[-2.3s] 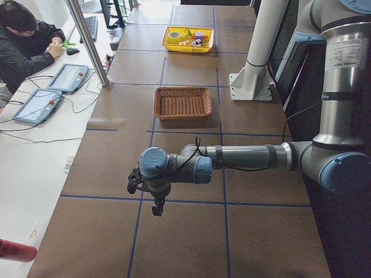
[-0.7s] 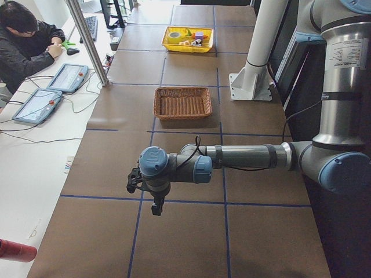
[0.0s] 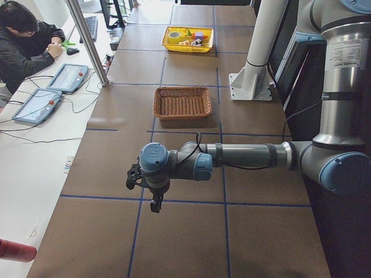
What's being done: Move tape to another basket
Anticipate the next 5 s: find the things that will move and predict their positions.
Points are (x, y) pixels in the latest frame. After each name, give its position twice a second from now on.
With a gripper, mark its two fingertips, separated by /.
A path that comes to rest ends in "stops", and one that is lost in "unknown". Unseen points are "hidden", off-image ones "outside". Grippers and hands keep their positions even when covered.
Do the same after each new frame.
yellow tape roll: (174, 38) (174, 38) (174, 38) (174, 38) (174, 38) (175, 38) (175, 37) (175, 37) (174, 33) (174, 30) (176, 32)
robot's left gripper: (159, 208)/(165, 186) (159, 207)/(165, 186) (159, 207)/(165, 186) (159, 205)/(165, 184) (159, 205)/(165, 184) (159, 205)/(165, 184) (159, 205)/(165, 184) (159, 204)/(164, 183) (158, 202)/(164, 181) (157, 187)/(161, 166) (161, 160)/(160, 141)
robot's right gripper: (177, 4)/(178, 1) (176, 15)/(177, 11) (176, 22)/(177, 18) (176, 31)/(177, 27) (177, 36)/(178, 32) (177, 38)/(178, 33) (177, 38)/(178, 34) (177, 36)/(178, 35) (175, 30)/(176, 29) (175, 28)/(175, 27) (177, 36)/(178, 36)

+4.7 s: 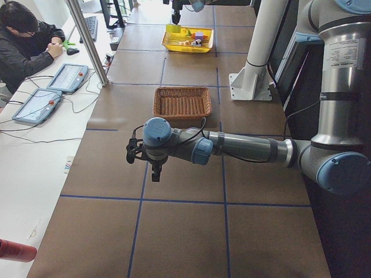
yellow tape roll: (173, 28) (178, 35) (187, 35) (196, 32) (206, 28) (209, 30) (212, 32) (214, 33) (215, 34) (216, 35) (210, 43)
robot's left gripper: (158, 176)/(160, 156) (167, 147)/(165, 129) (176, 113)/(171, 96) (183, 75)/(176, 59) (197, 46)/(189, 31) (205, 38)/(197, 24) (210, 36)/(202, 21) (211, 35)/(203, 21) (211, 33)/(204, 22) (210, 27)/(210, 27) (206, 29)/(206, 29)
robot's right gripper: (176, 30)/(176, 30) (180, 39)/(181, 39) (188, 41)/(189, 41) (198, 37)/(199, 39) (208, 35)/(208, 38) (211, 37)/(212, 39) (214, 39)/(215, 42) (215, 42)/(216, 44) (215, 42)/(216, 44) (214, 37)/(217, 46) (210, 33)/(214, 45)

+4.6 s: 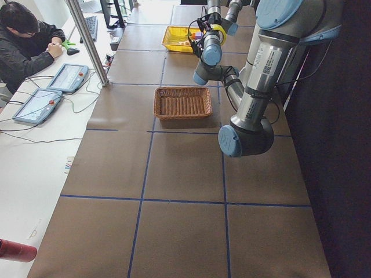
yellow tape roll: (216, 35) (209, 45) (203, 55) (196, 66) (187, 86) (184, 96) (182, 102) stops
robot's left gripper: (211, 27)/(211, 27) (205, 30)/(205, 30) (200, 43)/(199, 43) (194, 62)/(193, 62) (186, 81)/(186, 81) (184, 95)/(184, 95) (185, 97)/(185, 96) (184, 95)/(186, 86) (175, 96)/(179, 85) (159, 116)/(164, 103) (146, 150)/(151, 134)
robot's right gripper: (213, 36)/(217, 46) (209, 33)/(213, 44) (191, 32)/(193, 39) (175, 36)/(177, 36) (173, 31)/(172, 26) (176, 22)/(174, 16) (177, 18)/(175, 13) (179, 16)/(176, 11) (184, 9)/(181, 5) (188, 4)/(186, 0) (188, 4)/(187, 0)

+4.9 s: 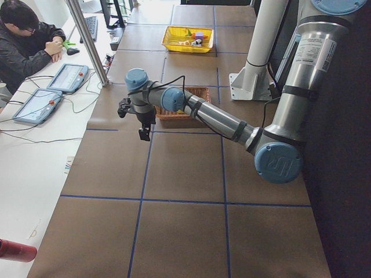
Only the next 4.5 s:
robot's left gripper: (149, 140)/(154, 124) (140, 173)/(146, 155) (142, 196)/(148, 176) (156, 208)/(162, 187) (160, 209)/(166, 188) stops

